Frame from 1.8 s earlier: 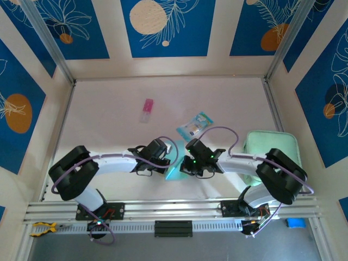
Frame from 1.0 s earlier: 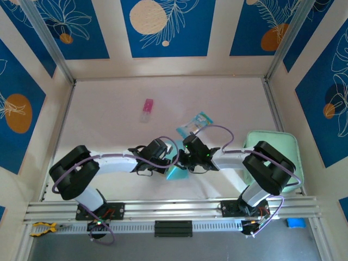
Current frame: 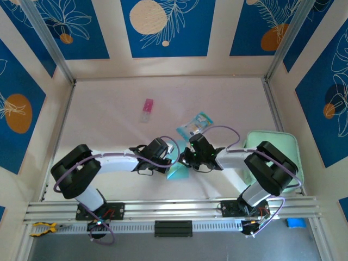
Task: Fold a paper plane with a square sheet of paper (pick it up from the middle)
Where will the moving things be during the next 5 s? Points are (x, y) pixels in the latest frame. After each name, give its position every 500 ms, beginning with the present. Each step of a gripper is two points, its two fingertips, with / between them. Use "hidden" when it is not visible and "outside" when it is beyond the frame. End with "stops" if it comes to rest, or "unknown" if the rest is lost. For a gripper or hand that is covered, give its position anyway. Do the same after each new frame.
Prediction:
robot's left gripper: (168, 166)/(168, 166) (168, 166)/(169, 166) (168, 166)/(169, 166) (168, 166)/(169, 166) (168, 166)/(169, 166) (169, 161)/(171, 162) (178, 172)/(178, 172) (174, 176)/(175, 176) (172, 178)/(173, 179) (171, 173)/(171, 174) (177, 172)/(177, 172)

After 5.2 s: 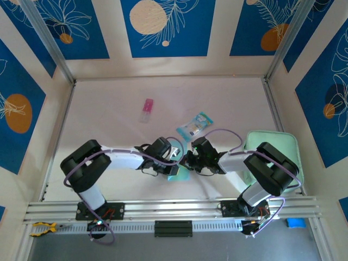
robot's left gripper: (177, 173)/(177, 173) (177, 173)/(177, 173) (177, 173)/(177, 173) (177, 173)/(177, 173) (177, 173)/(177, 173) (177, 173)/(177, 173) (176, 173)/(176, 173) (171, 176)/(172, 176) (168, 179)/(169, 179) (166, 181)/(166, 181) (168, 172)/(169, 172)
robot's right gripper: (181, 162)/(181, 163) (178, 164)/(178, 164) (185, 159)/(185, 159) (189, 154)/(189, 154) (184, 164)/(184, 164) (181, 162)/(181, 162) stops

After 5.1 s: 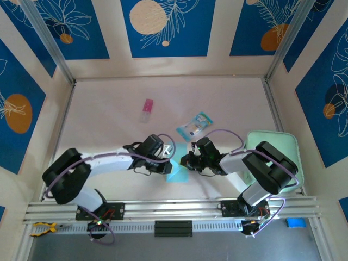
robot's left gripper: (170, 170)/(171, 171) (172, 173)/(172, 173) (173, 173)/(173, 173) (174, 173)/(174, 173) (175, 162)/(177, 163) (173, 166)/(174, 166) stops
robot's right gripper: (181, 163)/(181, 163) (178, 159)/(179, 159) (179, 165)/(179, 165) (192, 155)/(192, 155) (191, 166)/(195, 168) (189, 171)/(194, 173) (187, 173)/(192, 175) (182, 168)/(189, 172) (180, 159)/(186, 164) (183, 159)/(188, 163) (184, 159)/(187, 161)

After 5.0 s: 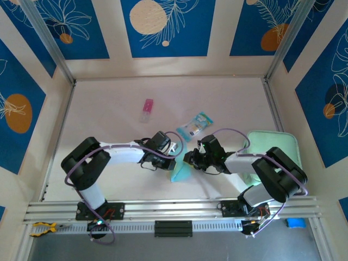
light blue paper: (178, 161) (178, 161) (180, 161) (185, 159) (190, 156) (186, 157) (177, 160) (183, 154) (186, 156) (176, 161) (172, 163)
robot's left gripper: (173, 167)/(174, 167) (172, 166)/(174, 166) (164, 160)/(169, 160) (160, 162)/(166, 162) (151, 158)/(158, 157) (132, 159)/(141, 156) (122, 164)/(133, 158) (122, 163)/(133, 157) (123, 163)/(134, 157) (116, 163)/(128, 157) (128, 160)/(138, 155)
robot's right gripper: (184, 159)/(187, 161) (185, 160)/(185, 160) (186, 159)/(186, 159) (188, 160)/(189, 160) (196, 155)/(196, 155) (186, 156)/(186, 155) (168, 162)/(170, 161) (184, 151)/(185, 151) (189, 153)/(189, 153) (167, 160)/(168, 159) (165, 158)/(170, 158)

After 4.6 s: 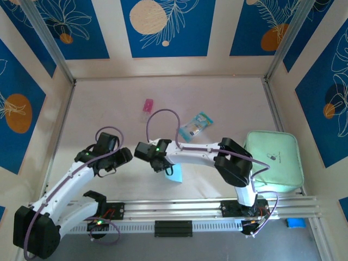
robot's left gripper: (116, 163)/(128, 156) (132, 161)/(141, 156) (144, 164)/(152, 160) (148, 164)/(155, 160) (156, 167)/(161, 165) (158, 167)/(162, 164) (159, 167)/(162, 165) (160, 165)/(163, 163) (161, 164)/(161, 163) stops
robot's right gripper: (163, 162)/(167, 161) (173, 159)/(175, 159) (175, 167)/(175, 167) (176, 167)/(176, 167) (176, 167)/(176, 167) (176, 167)/(176, 167) (176, 167)/(176, 167) (176, 167)/(176, 167) (175, 164)/(178, 165) (165, 173)/(172, 167) (161, 184)/(166, 174)

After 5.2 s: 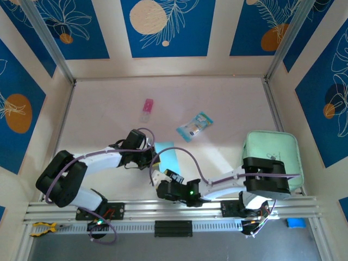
robot's left gripper: (160, 162)/(160, 162) (160, 162)/(160, 162) (160, 162)/(160, 162) (157, 164)/(160, 162) (145, 161)/(155, 157) (150, 155)/(155, 153) (161, 149)/(162, 149) (163, 152)/(163, 152) stops
robot's right gripper: (161, 182)/(166, 172) (165, 179)/(168, 174) (165, 177)/(167, 174) (167, 175)/(167, 175) (165, 172)/(166, 172) (162, 170)/(162, 170) (162, 172)/(162, 172) (162, 172)/(162, 172) (167, 171)/(167, 171) (171, 166)/(171, 166) (171, 165)/(171, 165)

